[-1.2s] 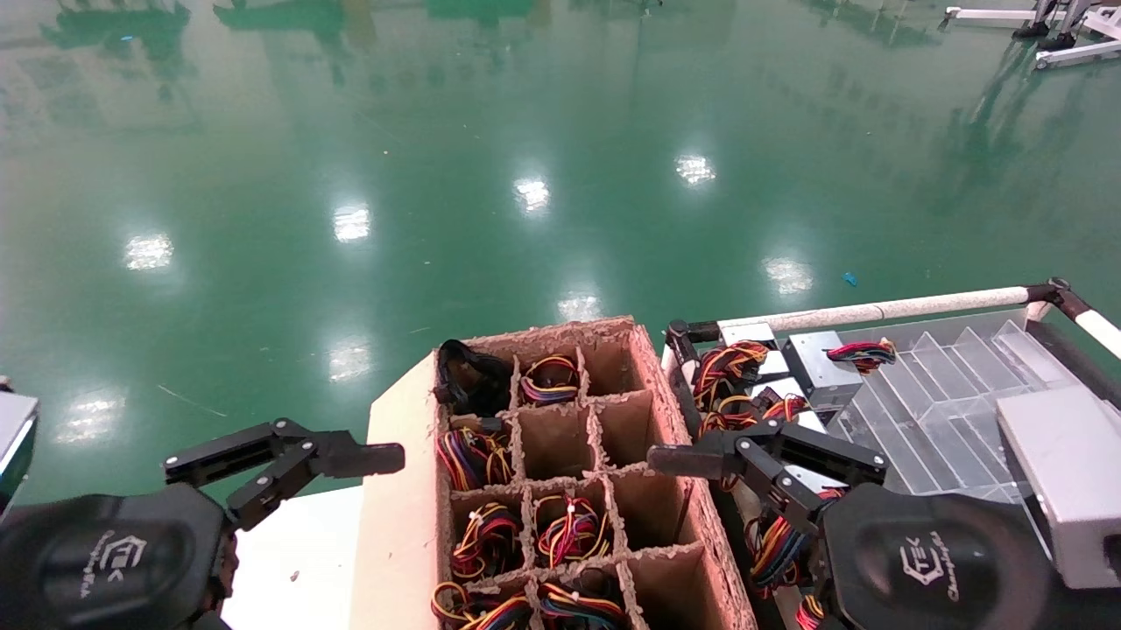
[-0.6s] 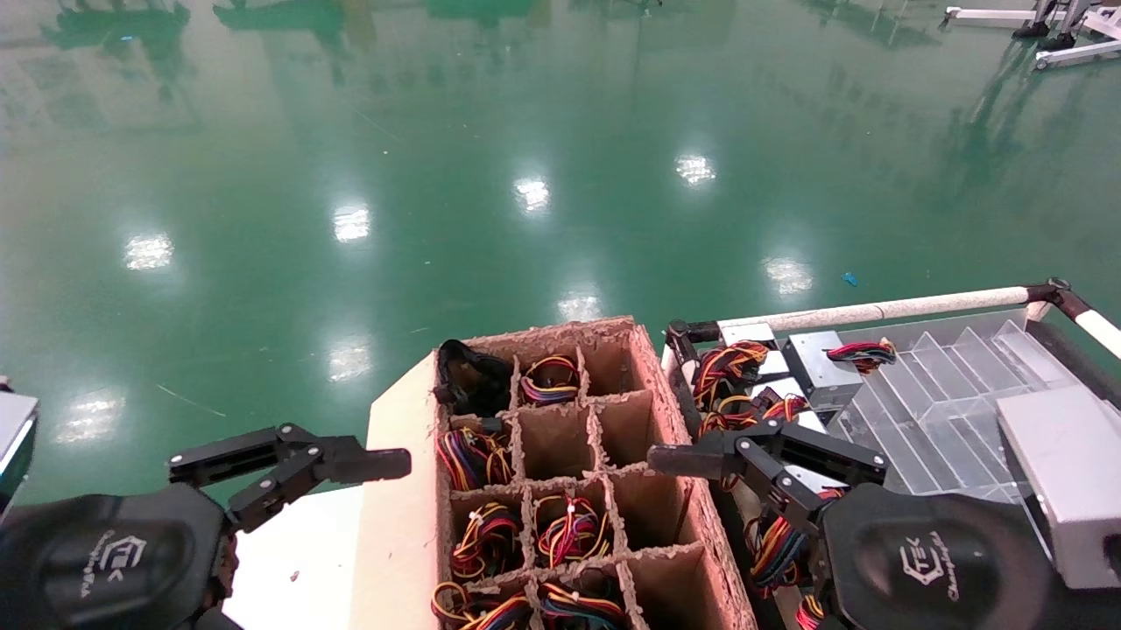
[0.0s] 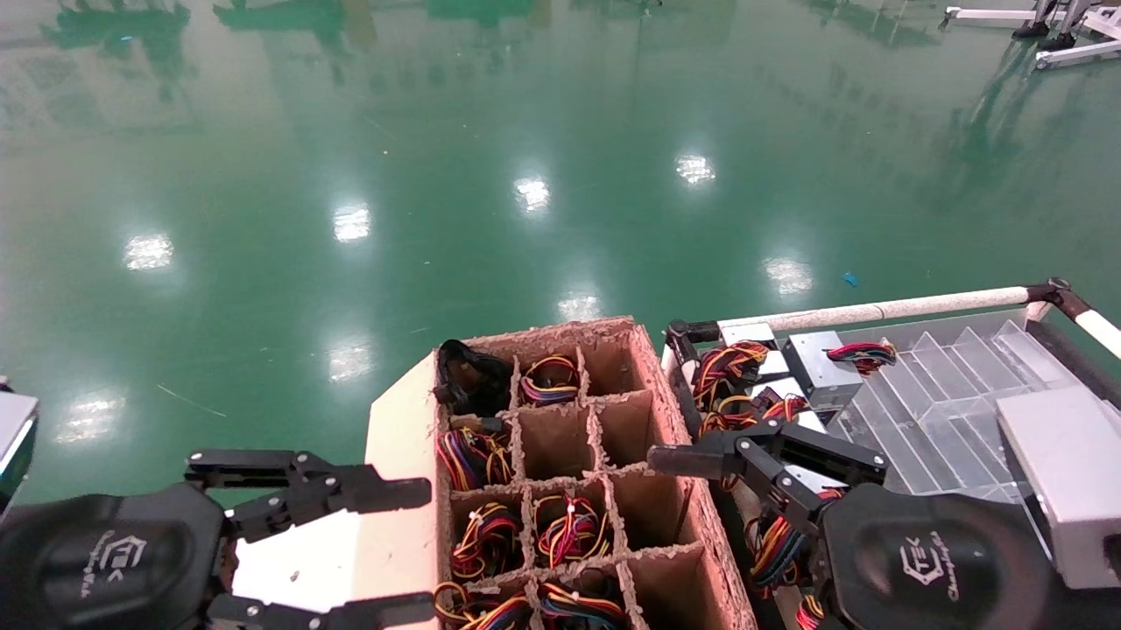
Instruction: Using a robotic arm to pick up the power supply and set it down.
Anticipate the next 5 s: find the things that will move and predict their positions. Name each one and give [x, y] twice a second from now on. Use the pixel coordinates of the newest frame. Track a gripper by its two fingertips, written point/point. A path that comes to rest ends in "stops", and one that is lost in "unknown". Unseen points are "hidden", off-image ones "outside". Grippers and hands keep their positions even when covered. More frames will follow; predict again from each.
grey power supply with coloured cables: [554, 392] [554, 392] [554, 392] [554, 392] [554, 392] [554, 392] [554, 387] [556, 360] [622, 280] [801, 233] [946, 304]
robot's left gripper: [421, 612]/[421, 483] [434, 565]/[433, 517] [435, 546]/[435, 535] [435, 545]/[435, 535] [435, 545]/[435, 535] [435, 545]/[435, 535] [434, 558]/[434, 524] [425, 599]/[425, 491] outside/[408, 464] outside/[402, 457] outside/[401, 456]
robot's right gripper: outside/[662, 499] [632, 580]/[646, 468] [576, 464]/[594, 386] [555, 424]/[562, 357] [546, 410]/[550, 361] [544, 403]/[545, 382] [542, 387]/[543, 382] [549, 319]/[550, 315] [627, 164]/[628, 160] [846, 98]/[849, 93] [993, 186]/[995, 181]

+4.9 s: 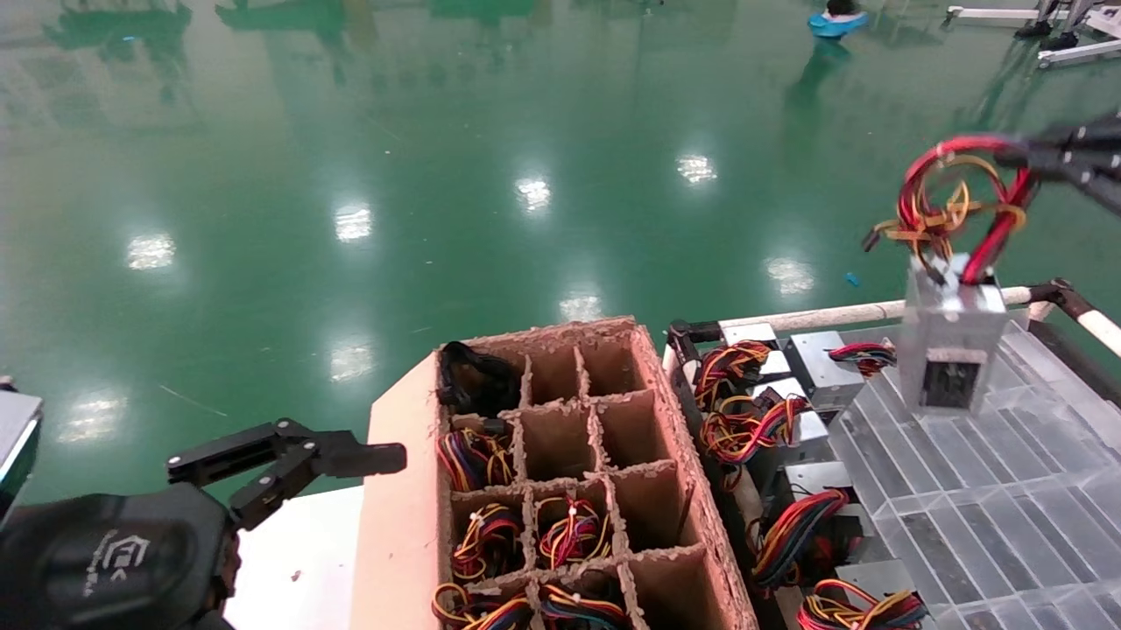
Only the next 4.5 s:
grey power supply with coloured cables: [949, 294] [912, 362] [855, 399] [875, 408] [888, 411] [880, 411] [869, 413] [859, 415] [848, 415] [849, 416]
robot's right gripper: [987, 171]/[990, 166] [946, 270]/[948, 265] [879, 317]/[880, 313] [903, 336]/[904, 333] [949, 337]/[950, 333] [938, 329]/[940, 325] [902, 359]/[903, 356] [897, 362]/[898, 354] [892, 348]/[898, 320] [851, 347]/[867, 289]

